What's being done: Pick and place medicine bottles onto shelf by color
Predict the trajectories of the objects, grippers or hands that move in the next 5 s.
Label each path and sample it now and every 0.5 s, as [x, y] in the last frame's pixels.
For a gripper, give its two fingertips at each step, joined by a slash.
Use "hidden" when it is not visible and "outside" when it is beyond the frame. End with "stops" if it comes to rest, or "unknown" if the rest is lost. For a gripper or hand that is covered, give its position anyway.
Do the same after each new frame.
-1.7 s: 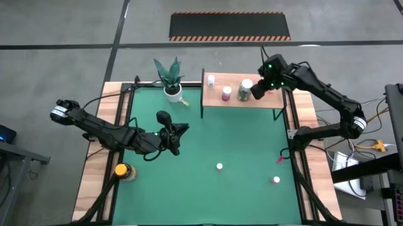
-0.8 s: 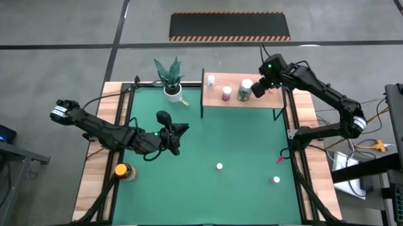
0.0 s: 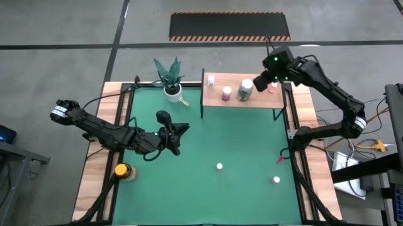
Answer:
orange bottle with white cap: [219, 167] [219, 167] [219, 167] [219, 167] [219, 167] [219, 167] [219, 167] hidden hidden hidden [226, 153]
robot's right gripper: [261, 75]/[262, 74] [245, 81]/[246, 80] [245, 85]/[246, 84] [246, 98]/[247, 97] [237, 142]/[237, 140] [224, 155]/[224, 154] [218, 161]/[218, 157] [222, 168]/[221, 159] [216, 172]/[216, 164] [217, 169]/[217, 166] [223, 161]/[223, 160]

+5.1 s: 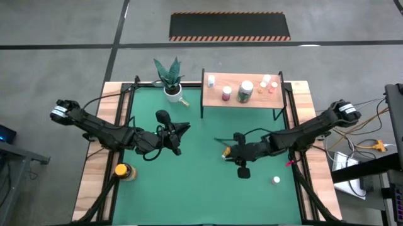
robot's left gripper: [190, 123]/[190, 125] [190, 123]/[190, 125] [190, 123]/[190, 125] [190, 123]/[190, 125] [193, 133]/[194, 134] [203, 142]/[203, 143] [204, 141]/[205, 142] [204, 138]/[206, 145] [212, 144]/[213, 153] [220, 145]/[221, 154] [227, 149]/[227, 158]
robot's right gripper: [225, 160]/[225, 158] [226, 161]/[223, 154] [224, 157]/[222, 154] [224, 156]/[223, 154] [228, 148]/[228, 147] [226, 151]/[228, 143] [225, 148]/[225, 147] [221, 152]/[220, 151] stops

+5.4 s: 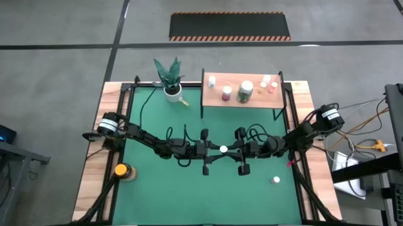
orange bottle with white cap: [224, 149] [224, 150] [223, 150] [223, 150] [222, 150] [232, 140] [252, 123] [265, 113] [273, 109] [269, 107] [264, 105]
robot's left gripper: [227, 150]/[227, 154] [226, 150]/[226, 154] [221, 149]/[221, 153] [221, 149]/[221, 152] [221, 148]/[221, 153] [220, 145]/[220, 154] [213, 144]/[213, 153] stops
robot's right gripper: [222, 150]/[222, 148] [221, 153]/[221, 146] [221, 156]/[221, 146] [220, 153]/[220, 145] [220, 151]/[220, 147] [225, 148]/[226, 144] [251, 123]/[252, 119] [265, 116]/[267, 113] [269, 111]/[271, 108] [266, 108]/[270, 106] [261, 106]/[264, 104]

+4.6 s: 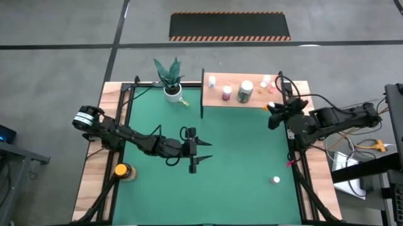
orange bottle with white cap: [268, 107] [263, 105] [263, 100] stops
robot's left gripper: [212, 146]/[212, 155] [212, 145]/[212, 155] [213, 145]/[213, 154] [213, 145]/[213, 154] [212, 145]/[213, 154] [212, 145]/[213, 154] [212, 145]/[212, 154] [188, 129]/[190, 137] [181, 107]/[181, 114] [187, 103]/[186, 110] [186, 98]/[186, 105]
robot's right gripper: [264, 108]/[268, 106] [261, 105]/[264, 103] [262, 99]/[265, 96] [260, 97]/[263, 95] [259, 98]/[264, 95] [259, 94]/[265, 90] [254, 103]/[259, 98] [251, 124]/[253, 118] stops

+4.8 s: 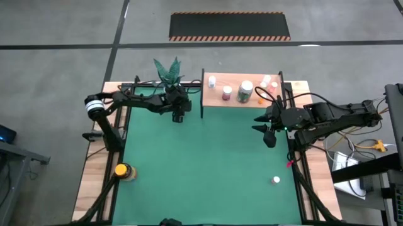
pale yellow bottle with white cap: hidden hidden hidden hidden hidden [193, 119] [204, 139] [212, 145] [215, 145] [216, 146] [220, 146]
robot's left gripper: [186, 100]/[186, 107] [185, 97]/[185, 105] [186, 100]/[186, 107] [187, 102]/[187, 106] [188, 105]/[187, 108] [193, 112]/[193, 116] [207, 140]/[207, 145] [215, 143]/[216, 148] [217, 144]/[217, 148] [217, 144]/[218, 148] [216, 143]/[216, 151]
robot's right gripper: [252, 126]/[254, 121] [252, 126]/[254, 121] [252, 127]/[254, 121] [252, 127]/[254, 121] [252, 127]/[253, 122] [243, 132]/[244, 127] [230, 145]/[228, 138] [216, 150]/[215, 140] [213, 149]/[212, 139] [213, 147]/[212, 142] [215, 148]/[215, 143]

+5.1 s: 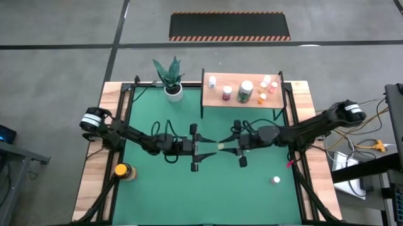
pale yellow bottle with white cap: [221, 146] [231, 147] [231, 145] [226, 143] [224, 143] [224, 143] [223, 143] stops
robot's left gripper: [216, 143]/[216, 153] [214, 143]/[214, 154] [216, 147]/[216, 156] [222, 144]/[223, 152] [226, 144]/[226, 151] [226, 146]/[226, 149] [223, 145]/[223, 149] [220, 145]/[220, 150] stops
robot's right gripper: [218, 148]/[218, 143] [233, 148]/[232, 143] [232, 136]/[231, 136] [225, 139]/[223, 140] [224, 138]/[222, 140] [224, 138]/[222, 140] [226, 135]/[224, 136] [231, 131]/[234, 125] [225, 151]/[225, 143] [220, 146]/[221, 139] [220, 145]/[221, 141]

